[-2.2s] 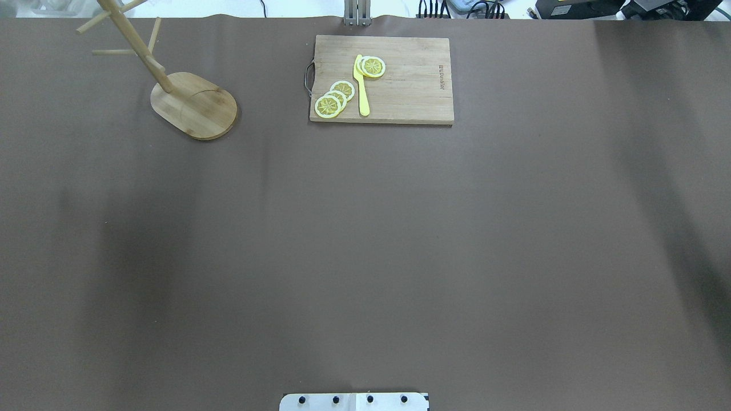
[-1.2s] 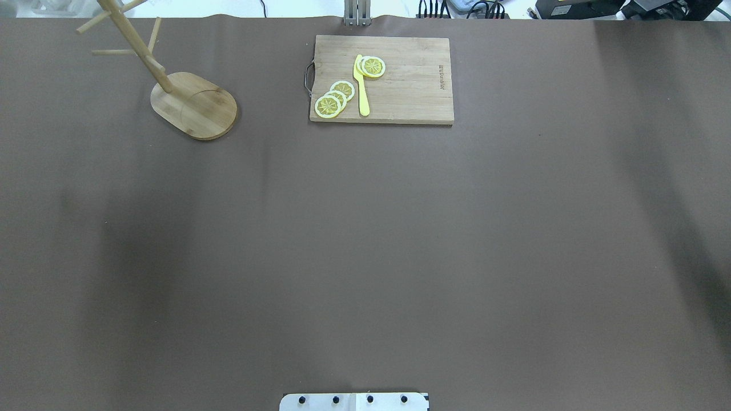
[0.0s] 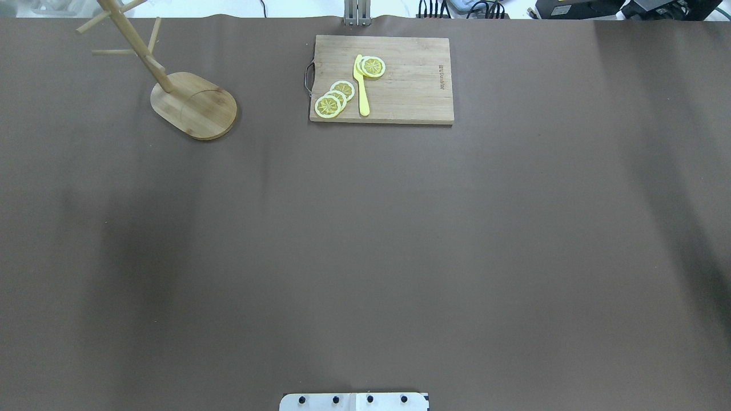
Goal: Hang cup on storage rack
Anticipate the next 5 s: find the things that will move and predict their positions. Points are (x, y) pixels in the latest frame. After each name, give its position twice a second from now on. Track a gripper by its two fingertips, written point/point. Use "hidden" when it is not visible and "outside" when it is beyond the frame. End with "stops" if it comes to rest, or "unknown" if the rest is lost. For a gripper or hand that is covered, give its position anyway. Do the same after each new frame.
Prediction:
blue mug: hidden hidden hidden hidden hidden hidden hidden (724, 205) (645, 150) (510, 142) (416, 152)
robot's right gripper: outside outside outside outside outside outside outside outside (689, 142)/(691, 143) (524, 137)/(526, 138) (428, 164)/(430, 165)

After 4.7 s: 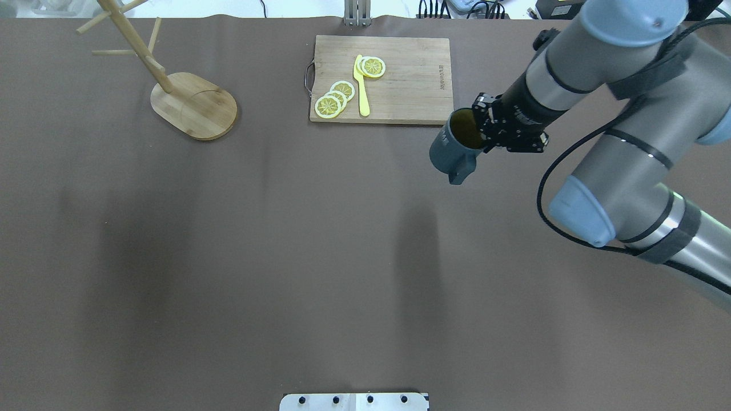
blue mug: (457, 144) (391, 157) (360, 166) (342, 185) (336, 197) (338, 202) stops
robot's left gripper: outside outside outside outside outside outside outside outside outside (39, 113)/(87, 106) (160, 125)/(205, 130)
robot's right gripper: (482, 147)/(484, 148) (401, 168)/(402, 169) (374, 173)/(374, 174) (351, 192)/(352, 194) (347, 204)/(347, 206) (349, 210)/(350, 212) (343, 206)/(352, 230) (361, 185)/(384, 230) (430, 149)/(461, 193) (491, 126)/(530, 161) (531, 120)/(576, 146)

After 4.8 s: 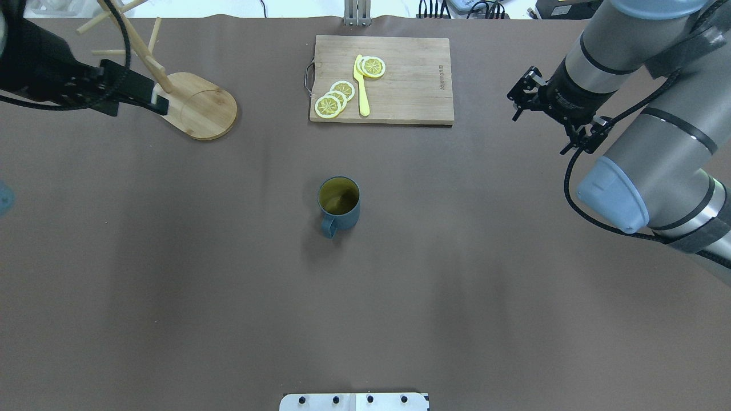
blue mug: (339, 204) (339, 204) (339, 204) (339, 204) (339, 204) (339, 204) (339, 204) (339, 204) (338, 202) (339, 186) (329, 151)
robot's left gripper: (121, 112)/(168, 112) (218, 159)/(262, 172) (268, 219)/(314, 235) (290, 237)/(334, 251) (296, 236)/(337, 250) (305, 232)/(345, 245) (308, 229)/(345, 242) (315, 229)/(341, 238) (321, 228)/(339, 234) (327, 222)/(336, 225) (325, 186)/(334, 188)
robot's right gripper: (519, 119)/(562, 149) (551, 122)/(597, 143) stops

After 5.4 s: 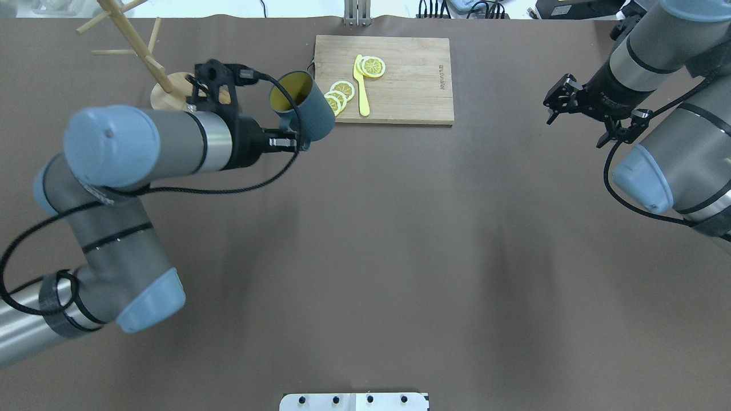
blue mug: (303, 108) (275, 71) (248, 34) (216, 12) (187, 4) (199, 1) (194, 1) (188, 1) (184, 1) (179, 1) (172, 3)
robot's left gripper: (292, 141)/(302, 142) (259, 104)/(267, 101) (248, 65)/(253, 58) (198, 31)/(199, 21) (188, 23)/(187, 13) (201, 7)/outside (196, 6)/outside (192, 5)/outside (189, 4)/outside (182, 8)/outside (176, 13)/(172, 2)
robot's right gripper: (551, 122)/(597, 143) (542, 127)/(587, 148) (538, 128)/(583, 149) (533, 127)/(578, 148) (526, 126)/(571, 148) (524, 128)/(569, 149) (522, 129)/(566, 151) (519, 132)/(563, 154) (517, 134)/(561, 156) stops

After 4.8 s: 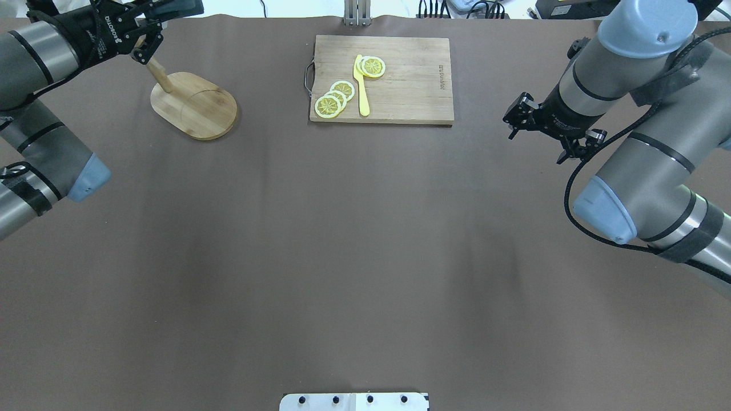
blue mug: (175, 2) (168, 5) (163, 9) (157, 7) (152, 6) (155, 10) stops
robot's left gripper: (177, 12)/(174, 0) (172, 17)/(168, 6) (166, 21)/(161, 9) (157, 14)/(151, 2) (153, 12)/(146, 0) (153, 13)/(145, 2) (158, 33)/outside (156, 34)/outside (113, 4)/outside outside outside

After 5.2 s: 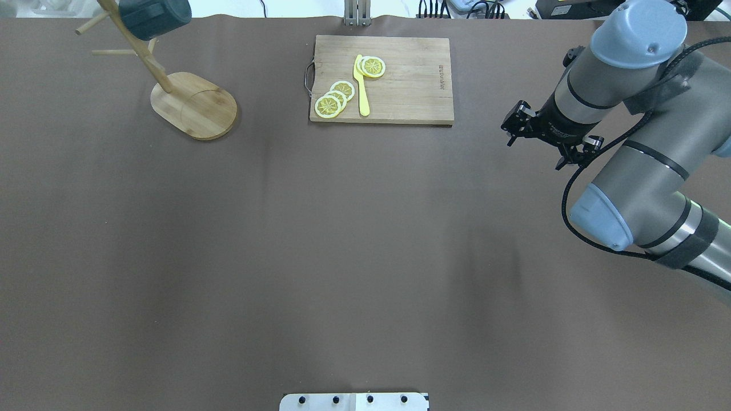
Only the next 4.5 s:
robot's right gripper: (513, 143)/(557, 164) (520, 136)/(564, 157) (528, 126)/(572, 148) (542, 114)/(587, 136) (588, 111)/(637, 127) (668, 120)/(719, 128) outside outside outside outside

